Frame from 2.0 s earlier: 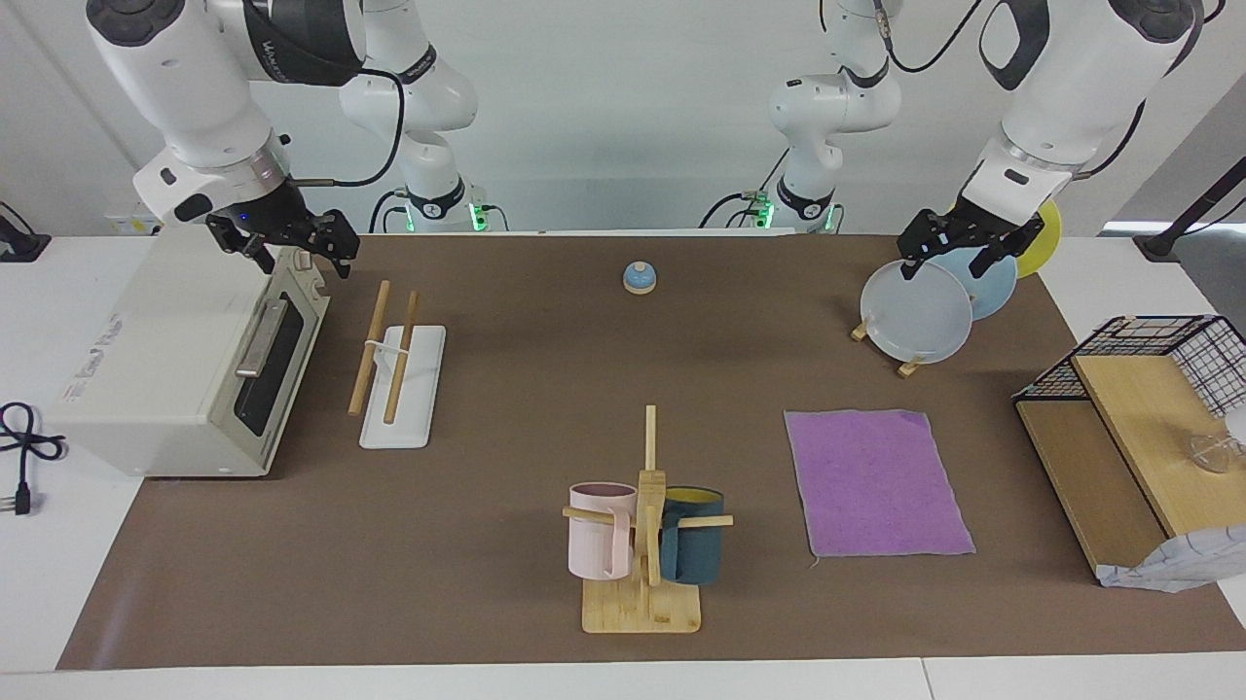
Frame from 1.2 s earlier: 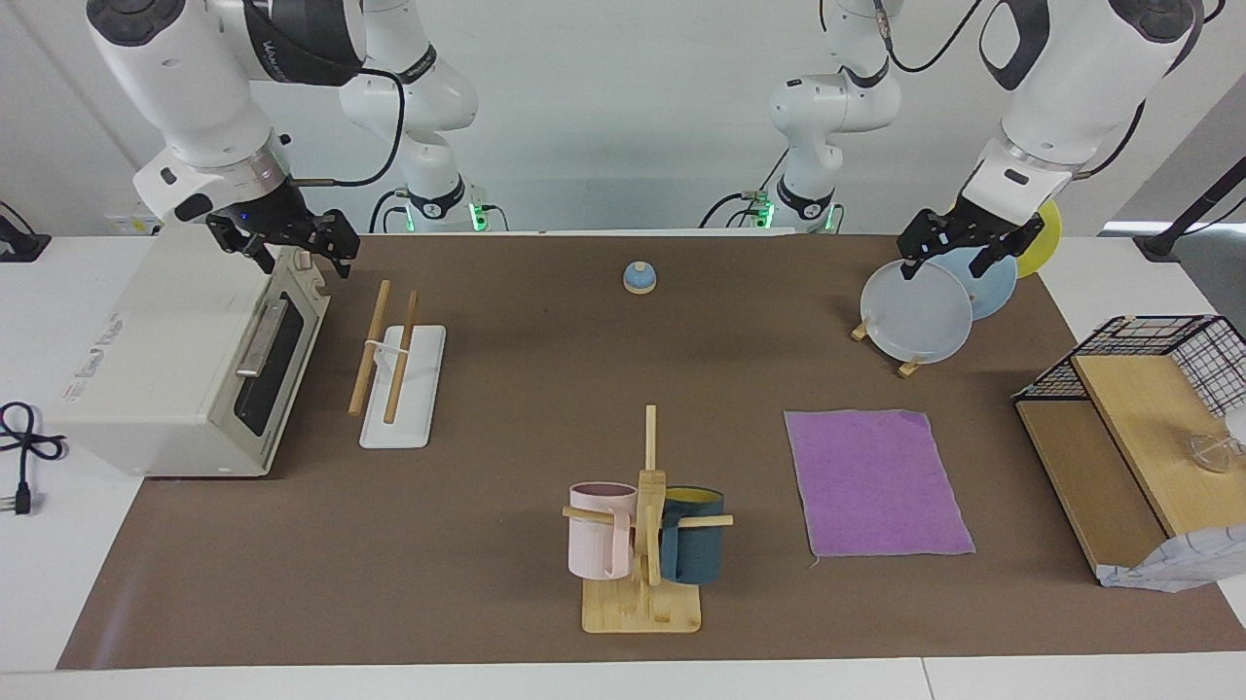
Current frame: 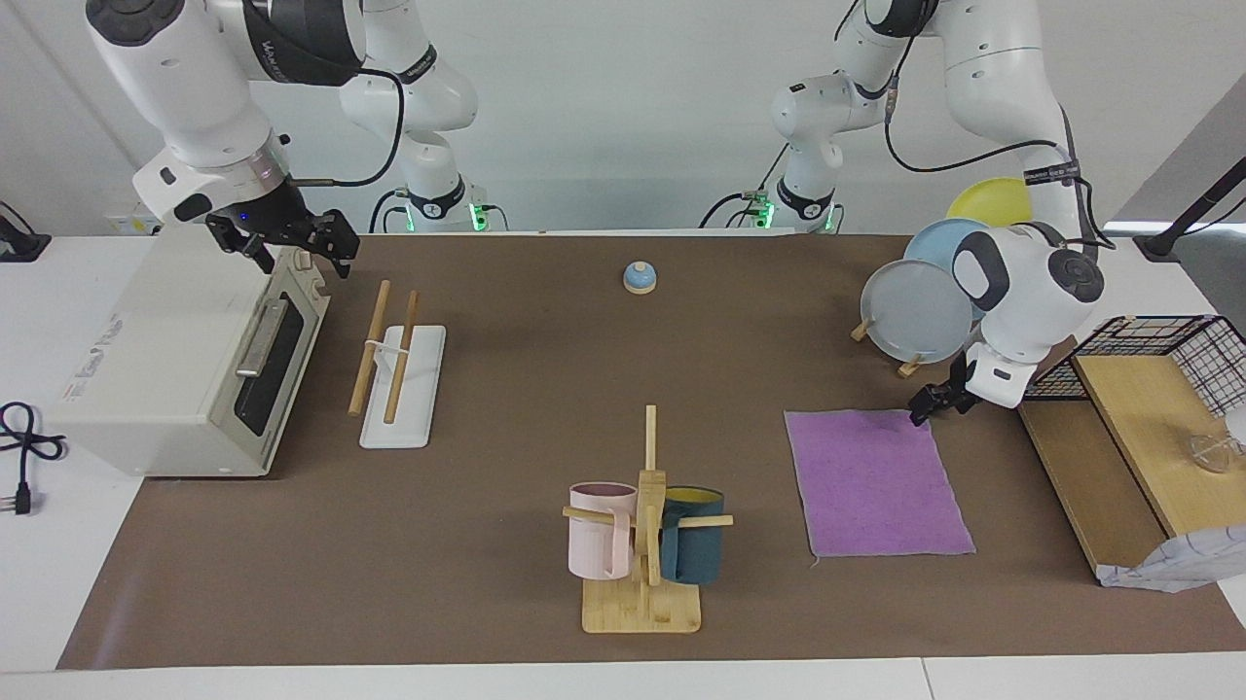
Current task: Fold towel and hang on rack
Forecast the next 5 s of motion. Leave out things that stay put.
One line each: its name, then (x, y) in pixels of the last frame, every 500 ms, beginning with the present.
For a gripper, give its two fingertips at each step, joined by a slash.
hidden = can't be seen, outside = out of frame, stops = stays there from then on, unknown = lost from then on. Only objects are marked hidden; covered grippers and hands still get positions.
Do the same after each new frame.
purple and grey towel: (876, 482) (876, 482) (876, 482) (876, 482) (876, 482) (867, 479) (825, 473) stops
robot's left gripper: (918, 424)/(959, 412) (914, 430)/(942, 420) (917, 429)/(934, 423) (920, 427)/(921, 427) (923, 423)/(924, 423) (870, 415)/(871, 415) (789, 410)/(790, 410) (786, 416)/(787, 417) (767, 420)/(784, 421) (789, 420)/(842, 421) (825, 422)/(869, 427)
robot's right gripper: (272, 268)/(342, 272) (280, 265)/(351, 268) (298, 260)/(370, 261) (301, 260)/(372, 261) (302, 260)/(373, 260) (328, 261)/(395, 257) (402, 270)/(452, 261) (437, 267)/(485, 260) (443, 265)/(489, 260) (471, 275)/(509, 276) (554, 271)/(586, 281)

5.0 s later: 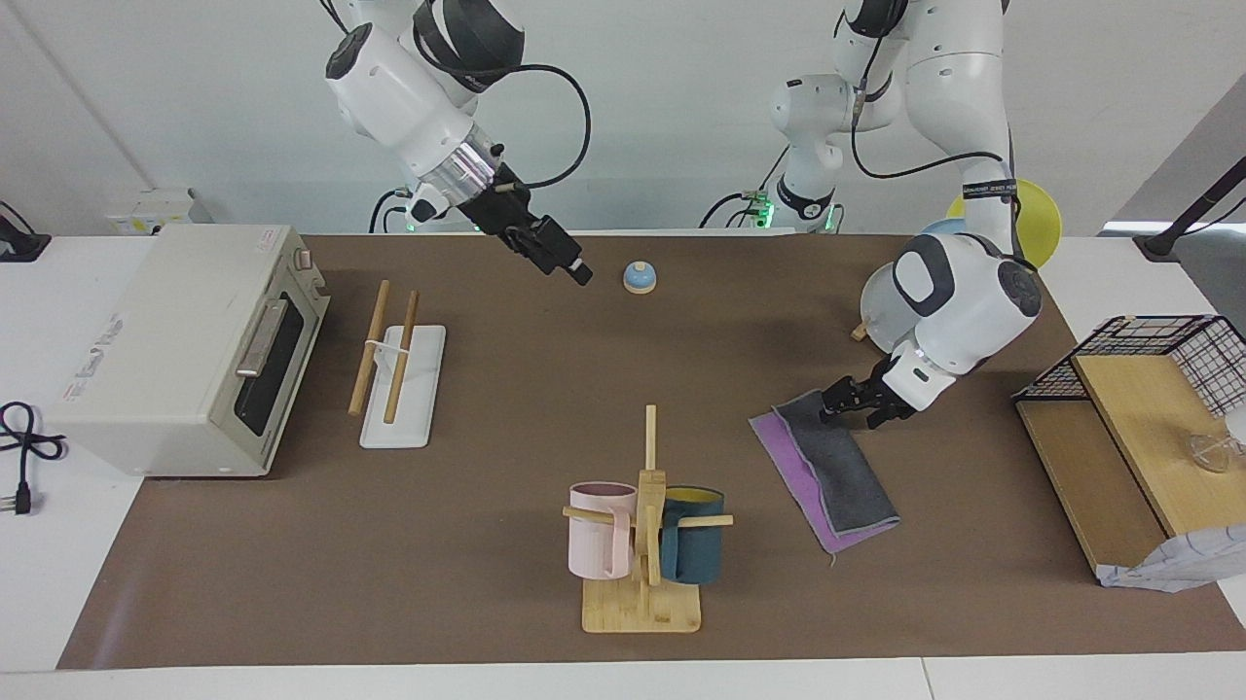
purple and grey towel: (825, 473) (825, 471) (825, 471) (825, 469) (830, 454) (835, 401) (812, 363) (785, 344) (759, 329) (738, 320) (735, 319)
robot's left gripper: (826, 421)/(870, 427) (817, 427)/(851, 431) (820, 429)/(842, 431) (831, 430)/(832, 430) (832, 416)/(833, 416) (848, 378)/(849, 377) (827, 340)/(828, 339) (793, 311)/(793, 310) (764, 302)/(764, 301) (745, 294)/(745, 292) (745, 291)/(745, 289)
robot's right gripper: (554, 271)/(587, 280) (560, 268)/(584, 283) (614, 249)/(628, 275) (627, 237)/(637, 274) (633, 230)/(657, 259) (637, 233)/(655, 264) (677, 235)/(679, 272) (705, 237)/(702, 275) (713, 239)/(709, 277) (716, 252)/(720, 284) (712, 285)/(721, 305)

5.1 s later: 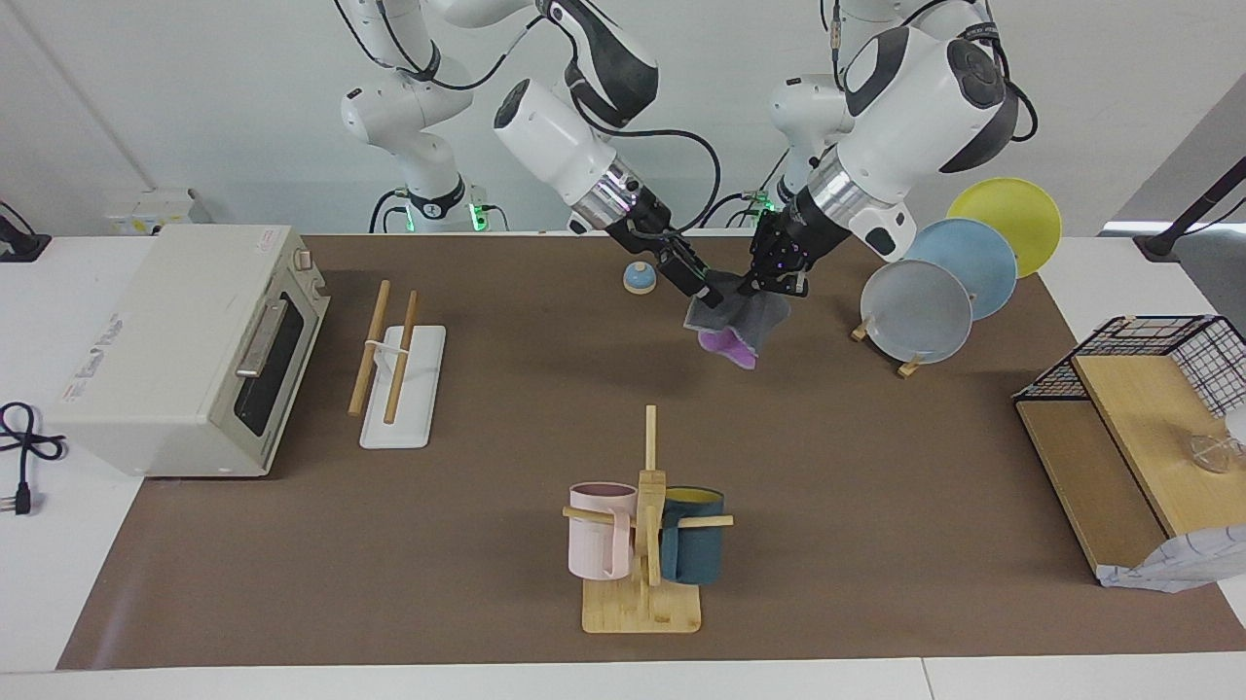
purple and grey towel: (736, 319) (734, 321) (701, 332) (695, 325) (518, 334) (428, 335) (395, 336) (382, 333) (382, 334) (385, 334) (398, 338)
robot's left gripper: (745, 291)/(745, 289) (744, 290)/(744, 289) (744, 301)/(734, 259) (772, 314)/(767, 263) (869, 331)/(887, 296) (942, 323)/(992, 309) (941, 292)/(1001, 283) (943, 276)/(1003, 268) stops
robot's right gripper: (717, 290)/(723, 306) (720, 301)/(720, 302) (717, 303)/(717, 303) (618, 316)/(618, 317) (518, 310)/(519, 311) (415, 309)/(416, 309) (349, 307)/(350, 307) (325, 313)/(326, 313) (321, 321)/(322, 321) (321, 324)/(334, 323) (287, 324)/(345, 318)

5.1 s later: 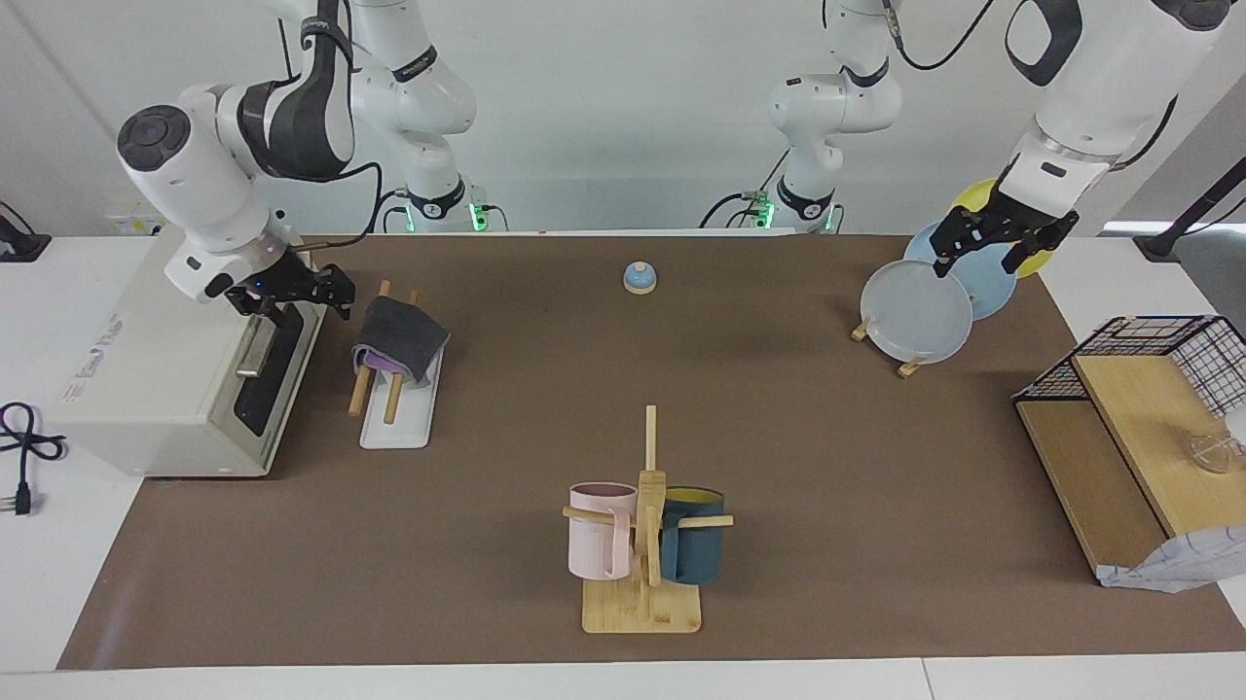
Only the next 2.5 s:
robot's right gripper: (285, 323)/(345, 316) (271, 273)/(342, 263) (291, 258)/(363, 257) (279, 258)/(352, 258) stops

